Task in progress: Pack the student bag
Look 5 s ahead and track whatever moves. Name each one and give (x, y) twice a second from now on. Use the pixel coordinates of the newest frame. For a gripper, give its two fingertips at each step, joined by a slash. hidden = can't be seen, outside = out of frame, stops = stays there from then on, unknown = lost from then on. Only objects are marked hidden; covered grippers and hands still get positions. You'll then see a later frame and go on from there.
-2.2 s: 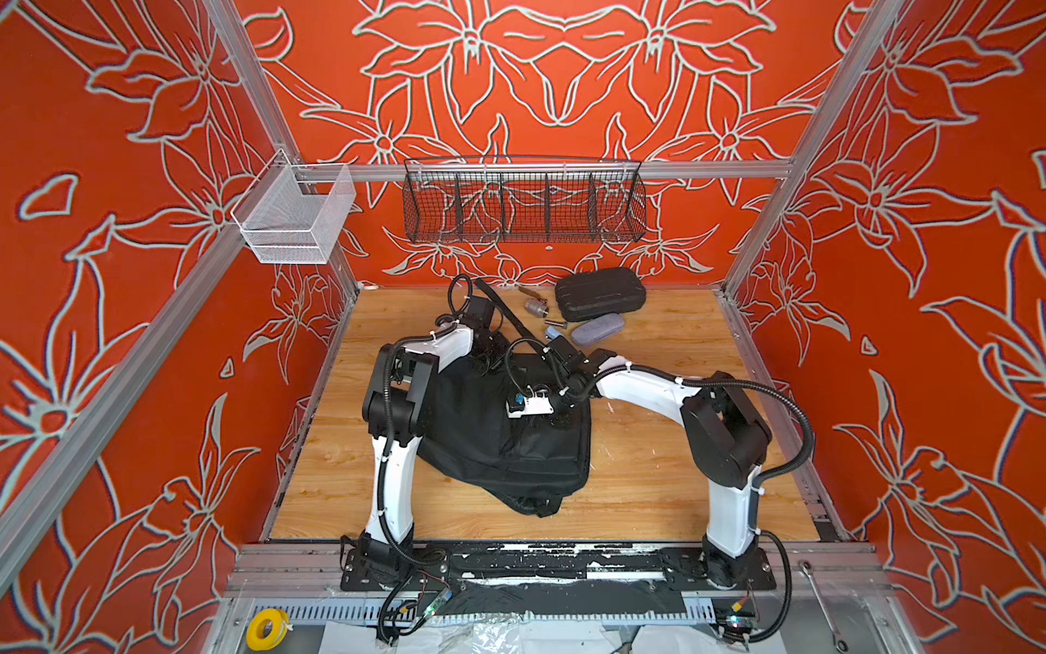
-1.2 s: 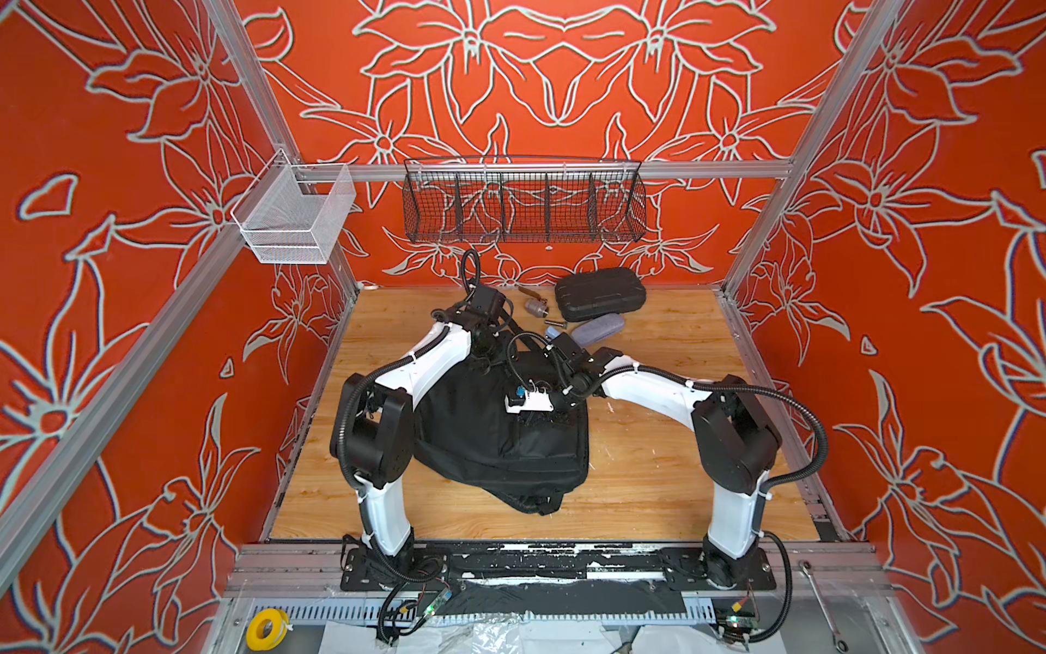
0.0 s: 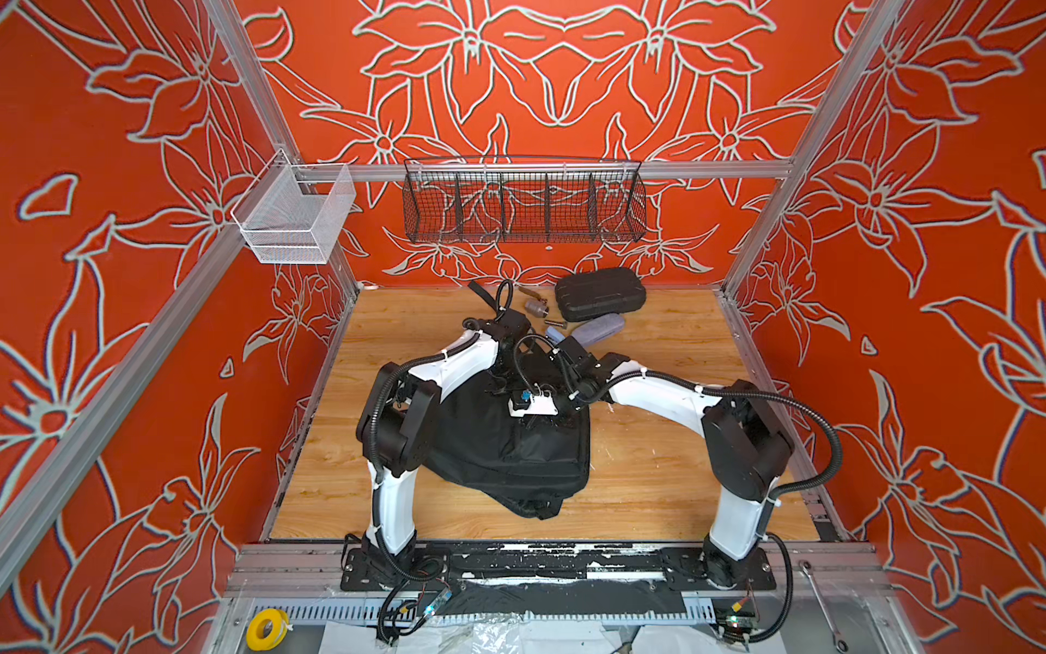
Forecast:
lilac glasses case: (598, 329) (598, 329) (598, 329) (598, 329) hidden hidden (598, 329) (599, 329) (600, 330) hidden (611, 360)
left gripper: (495, 392)/(500, 391) (486, 383)/(491, 382) (486, 385)/(491, 383) (495, 394)/(502, 393) (499, 398)/(505, 396) (498, 399)/(505, 398) (497, 401)/(505, 399) (497, 401)/(506, 399) (498, 395)/(512, 393) (514, 383)/(539, 381) (560, 379)/(588, 382)
right gripper: (518, 415)/(523, 419) (514, 426)/(519, 429) (514, 436)/(519, 439) (544, 393)/(555, 401) (574, 355)/(591, 366) (576, 332)/(596, 341) (581, 328)/(604, 339) (584, 331)/(610, 344) (588, 345)/(614, 356) (598, 365)/(624, 375) (623, 354)/(643, 359)

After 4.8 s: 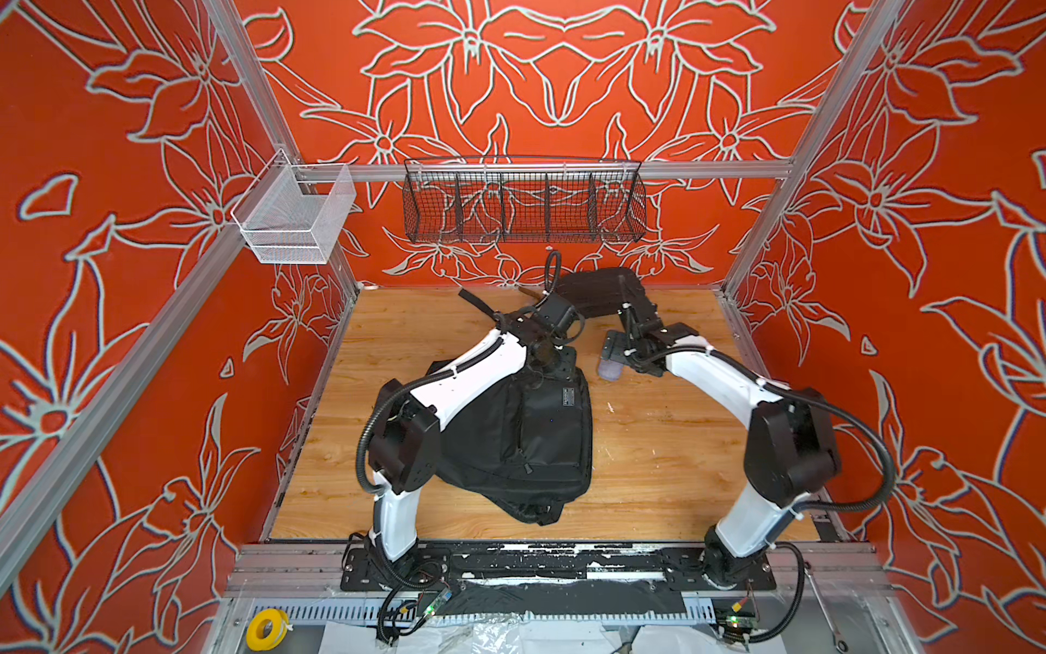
lilac glasses case: (611, 360) hidden hidden hidden hidden hidden hidden (561, 319) (472, 357) (457, 367) (459, 369)
left gripper: (543, 379)/(570, 379) (595, 379)/(623, 386) (599, 378)/(629, 384) (601, 378)/(628, 384) (603, 379)/(626, 384) (603, 379)/(623, 384) (588, 349)/(608, 353) (544, 345)/(565, 348) (458, 382)/(481, 384) (444, 390)/(467, 392) (446, 392)/(469, 394)
right gripper: (603, 352)/(626, 366) (664, 360)/(677, 345) (668, 369)/(680, 348) (668, 378)/(680, 356) (668, 387)/(680, 365) (670, 391)/(681, 366) (660, 385)/(669, 364) (624, 387)/(633, 376) (551, 404)/(564, 410) (523, 418)/(538, 423) (521, 424)/(532, 428)

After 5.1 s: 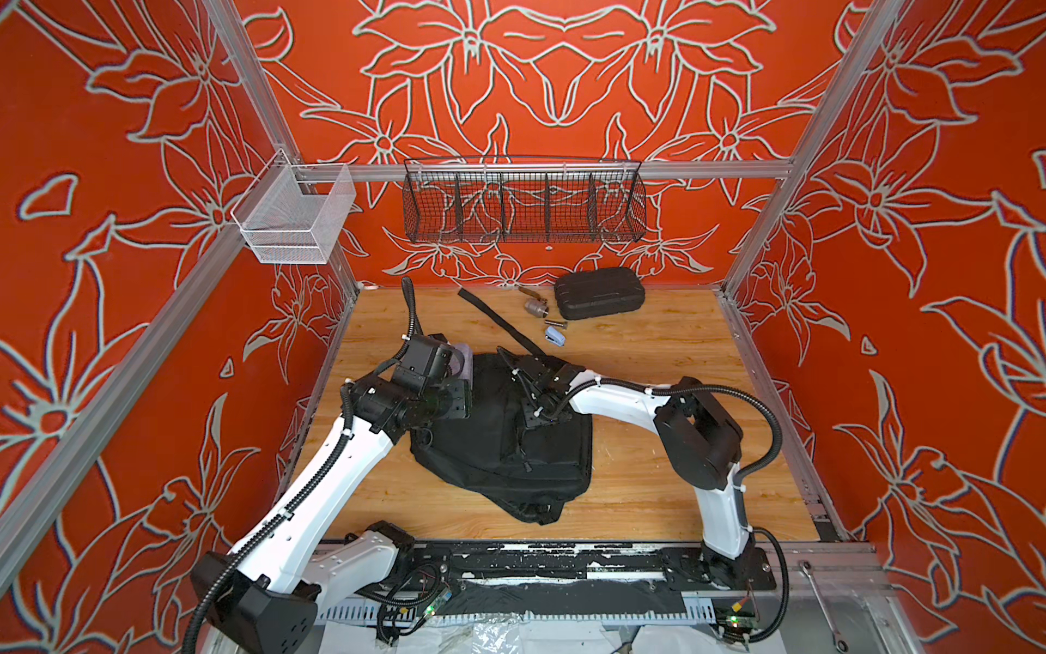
lilac glasses case: (459, 370) (476, 383) (507, 419) (509, 420) (511, 420) hidden hidden (512, 414) stops
left gripper: (446, 392)/(469, 394) (461, 401)/(482, 405) (489, 428)/(507, 438) (493, 431)/(512, 438) (497, 429)/(518, 433) (497, 432)/(517, 438) (498, 426)/(519, 431) (498, 420)/(520, 424) (489, 423)/(510, 428) stops
right gripper: (521, 425)/(531, 428) (533, 425)/(539, 427) (543, 420)/(549, 422) (544, 410)/(551, 411) (544, 405)/(551, 407) (543, 401)/(549, 402) (544, 396)/(550, 398) (541, 392)/(548, 394) stops

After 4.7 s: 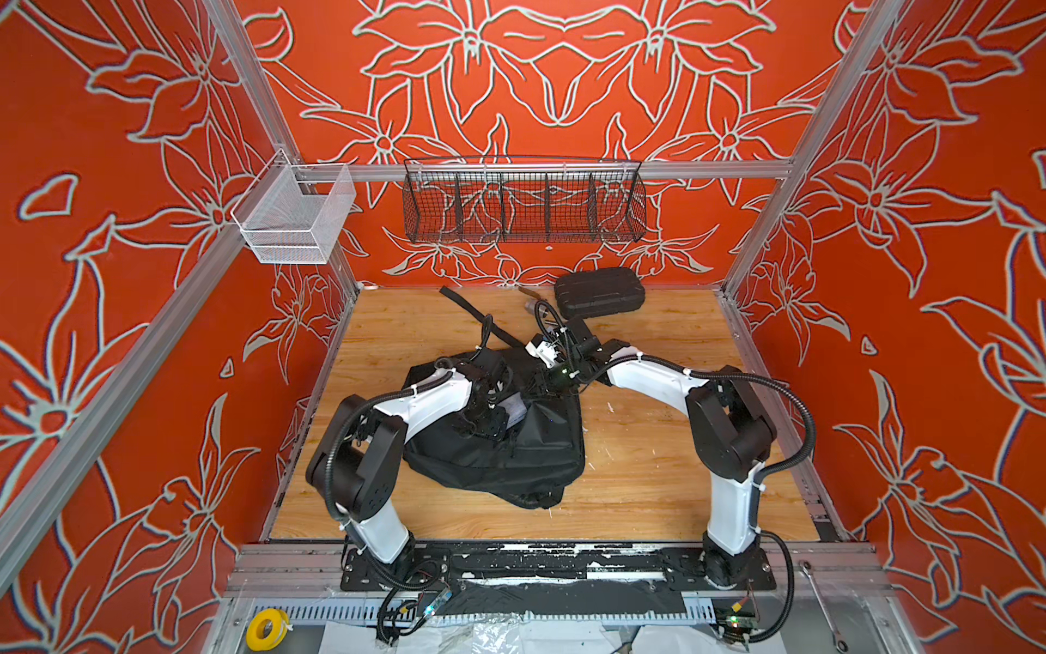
left gripper: (487, 432)/(503, 432) (497, 427)/(508, 425) (498, 423)/(507, 420) (494, 420)/(504, 417) (504, 426)/(514, 422) (509, 426)/(519, 422) (511, 417)/(519, 412) (497, 409)/(504, 404) (472, 413)/(481, 408) (454, 419)/(463, 415) (445, 419)/(453, 416)
right gripper: (534, 391)/(541, 392) (534, 391)/(541, 392) (534, 391)/(541, 392) (534, 391)/(541, 392) (535, 390)/(542, 391) (536, 387)/(543, 389) (536, 387)/(543, 389) (529, 389)/(538, 393) (516, 398)/(526, 402) (508, 404)/(517, 407) (516, 407)/(525, 410)

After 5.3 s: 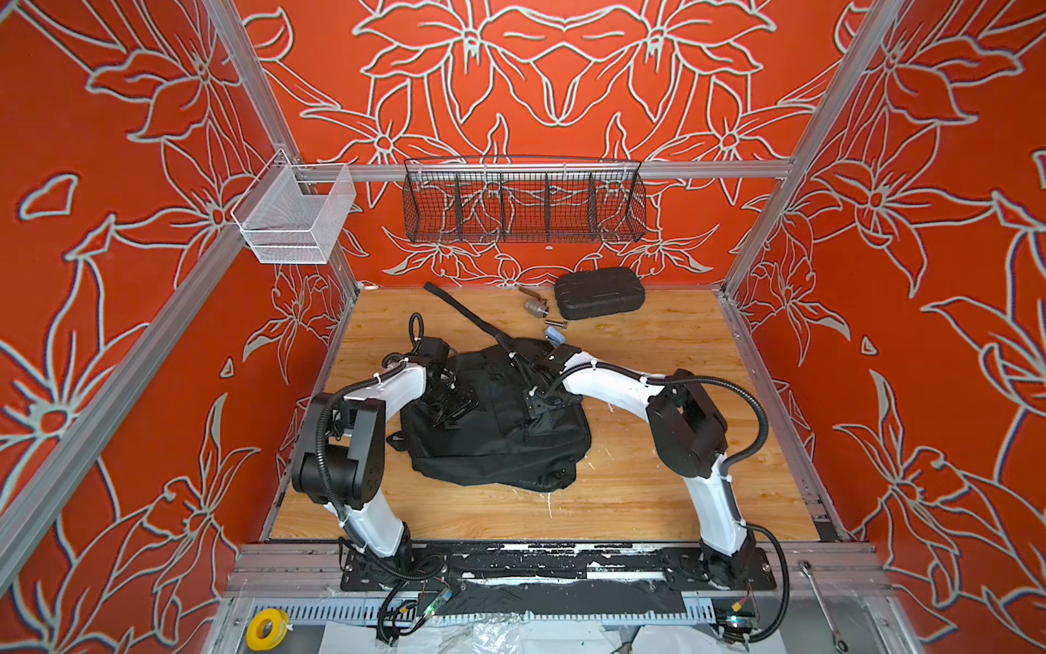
small light blue stapler: (556, 335) hidden (556, 335) (556, 335) (556, 335) (550, 312) (516, 374) (514, 400) stops
left gripper: (443, 417)/(451, 414) (453, 415)/(466, 410) (468, 397)/(489, 391) (468, 391)/(492, 386) (465, 387)/(492, 382) (454, 385)/(481, 377) (438, 403)/(466, 393) (433, 412)/(460, 401) (462, 415)/(483, 404) (474, 414)/(491, 404) (479, 411)/(494, 402)
right gripper: (529, 412)/(538, 414) (523, 374)/(536, 379) (547, 335)/(562, 342) (547, 337)/(562, 343) (550, 338)/(562, 343) (546, 318)/(557, 325) (513, 375)/(524, 382) (509, 403)/(520, 406) (511, 405)/(525, 409) (521, 405)/(538, 409) (531, 401)/(544, 404)

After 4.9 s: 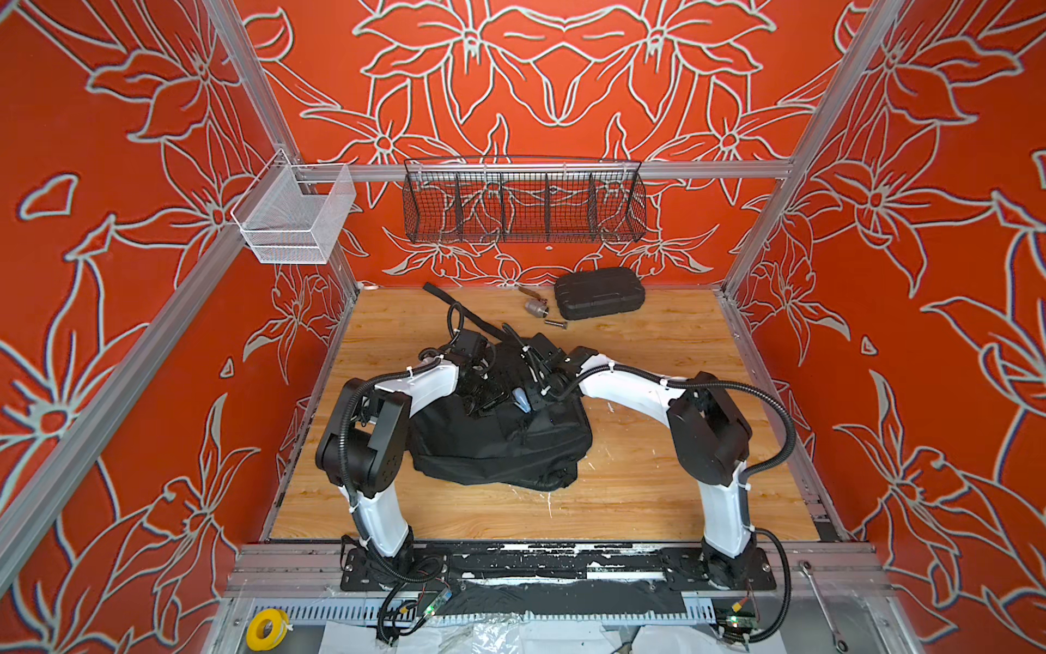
left gripper: (479, 412)/(494, 402) (481, 409)/(495, 401) (500, 405)/(512, 397) (494, 405)/(505, 397) (469, 420)/(481, 414) (476, 450)/(486, 442) (476, 460)/(485, 453) (472, 462)/(479, 455) (467, 463)/(474, 456) stops
right gripper: (528, 402)/(543, 405) (543, 396)/(551, 399) (541, 396)/(547, 397) (540, 394)/(547, 397) (535, 397)/(546, 401) (527, 401)/(538, 410) (519, 434)/(531, 441) (511, 452)/(520, 457) (502, 466)/(508, 469) (512, 435)/(518, 438) (510, 406)/(517, 409)

